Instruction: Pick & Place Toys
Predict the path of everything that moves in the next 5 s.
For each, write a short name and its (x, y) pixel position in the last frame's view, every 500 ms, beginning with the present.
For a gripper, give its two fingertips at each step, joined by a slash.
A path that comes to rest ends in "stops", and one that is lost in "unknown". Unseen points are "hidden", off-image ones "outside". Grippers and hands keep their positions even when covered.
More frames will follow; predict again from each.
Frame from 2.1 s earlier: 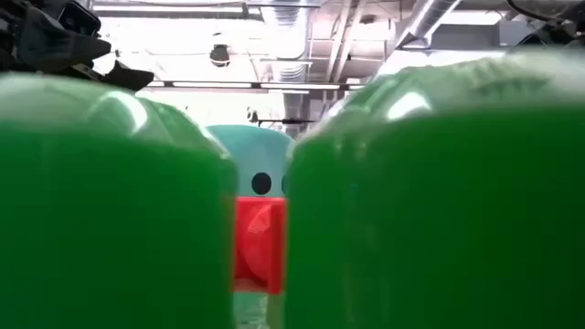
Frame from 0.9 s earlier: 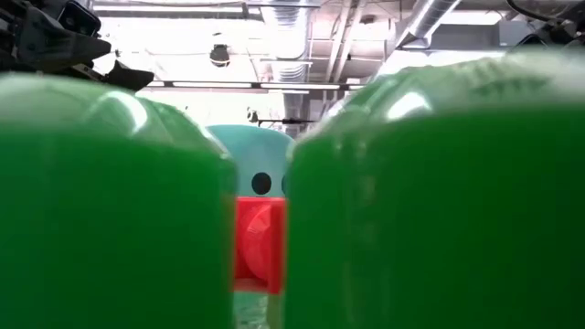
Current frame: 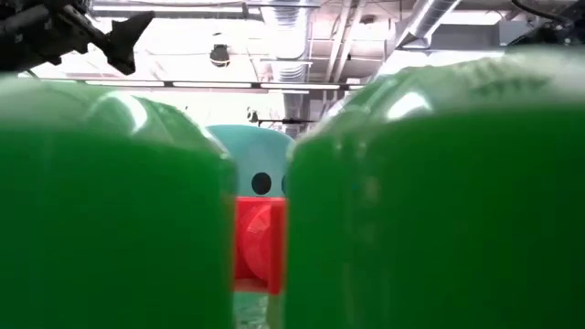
robot's left gripper: (157, 20)/outside (178, 67)/(163, 40) (183, 71)/(169, 46) stops
robot's right gripper: (466, 102)/(446, 116) (449, 61)/(438, 89) (468, 22)/(442, 59) (492, 19)/(445, 67) (459, 97)/(433, 124) (451, 108)/(424, 136) (427, 111)/(391, 133) (401, 149)/(376, 164) (399, 143)/(375, 159) (383, 121)/(361, 140) (374, 126)/(358, 144)

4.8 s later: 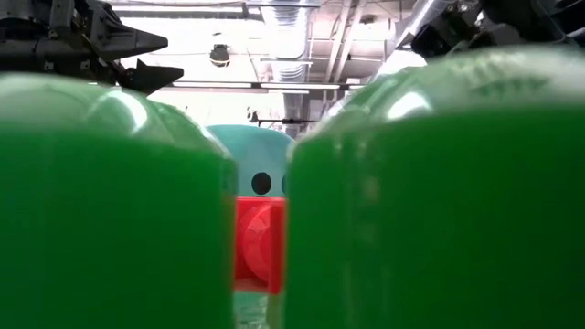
purple die: hidden hidden hidden hidden hidden hidden hidden (307, 90) (291, 93) hidden hidden
robot's left gripper: (183, 74)/(169, 47) (183, 74)/(169, 47) (183, 74)/(169, 47) (183, 74)/(169, 47) (183, 74)/(169, 47) (183, 74)/(169, 47) (183, 74)/(169, 47) (183, 74)/(169, 47) (183, 75)/(170, 46) (183, 86)/(170, 59) (181, 97)/(169, 71)
robot's right gripper: (376, 122)/(358, 140) (372, 120)/(359, 146) (390, 120)/(366, 153) (407, 149)/(378, 171) (404, 164)/(380, 179) (391, 184)/(381, 183) (371, 169)/(368, 170) (323, 100)/(336, 101) (285, 77)/(305, 84) (287, 134)/(303, 138) (276, 127)/(295, 133)

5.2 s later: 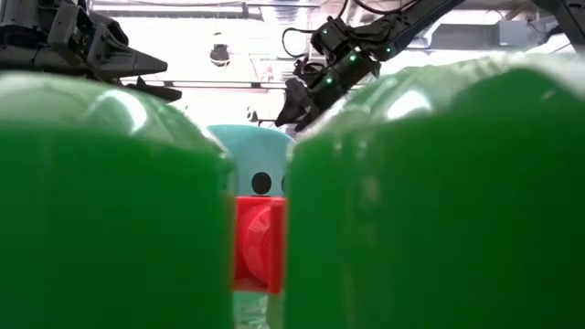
robot's left gripper: (181, 97)/(169, 71) (181, 98)/(169, 72) (181, 97)/(169, 71) (181, 100)/(169, 72) (182, 94)/(168, 71) (143, 74)/(128, 60) (112, 79)/(112, 79) (225, 132)/(225, 132) (255, 126)/(255, 126) (244, 90)/(244, 90) (200, 169)/(200, 169)
robot's right gripper: (275, 124)/(293, 129) (259, 117)/(280, 122) (230, 17)/(274, 45) outside/(306, 33) (269, 16)/(320, 70) (269, 19)/(320, 69) outside/(323, 56) outside/(325, 55) outside/(325, 55) outside/(325, 56) (272, 8)/(322, 61)

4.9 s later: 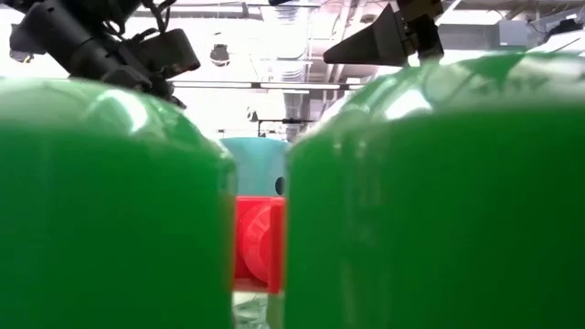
robot's left gripper: (205, 164)/(205, 164) (199, 167)/(199, 167) (201, 159)/(201, 159) (195, 154)/(195, 154) (207, 161)/(207, 161) (202, 153)/(202, 153) (206, 165)/(206, 165) (210, 183)/(210, 183) (207, 161)/(207, 161) (201, 133)/(201, 133) (194, 141)/(194, 141)
robot's right gripper: (273, 5)/(323, 59) (268, 13)/(318, 64) (267, 13)/(318, 65) (267, 13)/(318, 65) (268, 14)/(318, 65) (268, 14)/(318, 65) (267, 14)/(318, 65) (269, 17)/(319, 67) (294, 88)/(334, 116) (293, 126)/(330, 136) (262, 191)/(299, 186)

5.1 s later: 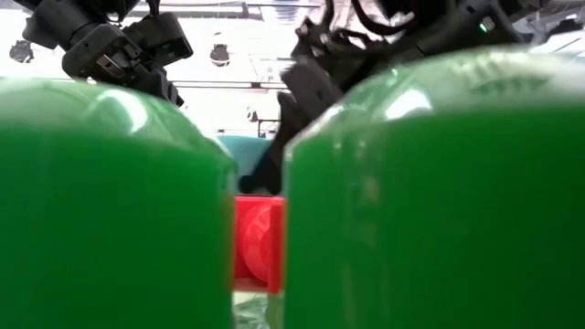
teal die: (251, 181) (247, 182) (240, 183) (247, 181) (249, 180) (251, 179) (247, 180) (235, 176) (233, 167) (226, 160) (226, 156)
robot's left gripper: (194, 141)/(194, 141) (171, 158)/(171, 158) (184, 174)/(184, 174) (200, 200)/(200, 200) (185, 187)/(185, 187) (196, 155)/(196, 155) (196, 157)/(196, 157) (172, 173)/(172, 173) (176, 204)/(176, 204) (187, 207)/(187, 207) (187, 207)/(187, 207)
robot's right gripper: (249, 181)/(287, 181) (227, 150)/(272, 165) (229, 140)/(279, 165) (249, 149)/(304, 179) (251, 128)/(309, 163) (264, 142)/(315, 154) (255, 164)/(297, 163) (225, 156)/(262, 162) (229, 142)/(273, 151) (223, 143)/(265, 159) (220, 142)/(259, 162)

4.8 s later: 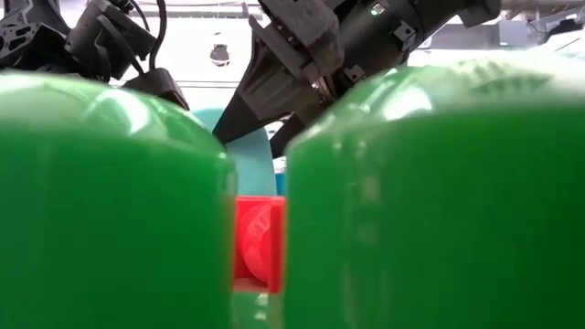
teal die: (226, 157) (226, 155) (240, 113) (246, 110) (256, 149) (272, 186) stops
robot's left gripper: (187, 207)/(187, 207) (184, 210)/(184, 210) (182, 153)/(182, 153) (184, 74)/(184, 74) (170, 96)/(170, 96) (166, 88)/(166, 88) (203, 94)/(202, 93) (227, 90)/(215, 74) (235, 59)/(229, 37) (225, 81)/(212, 55) (224, 80)/(211, 53)
robot's right gripper: (220, 142)/(262, 162) (226, 143)/(253, 155) (247, 97)/(264, 105) (273, 86)/(286, 86) (259, 112)/(277, 117) (253, 81)/(276, 92) (300, 70)/(332, 84) (349, 111)/(387, 124) (409, 148)/(441, 147) (406, 171)/(433, 166) (406, 174)/(425, 169)

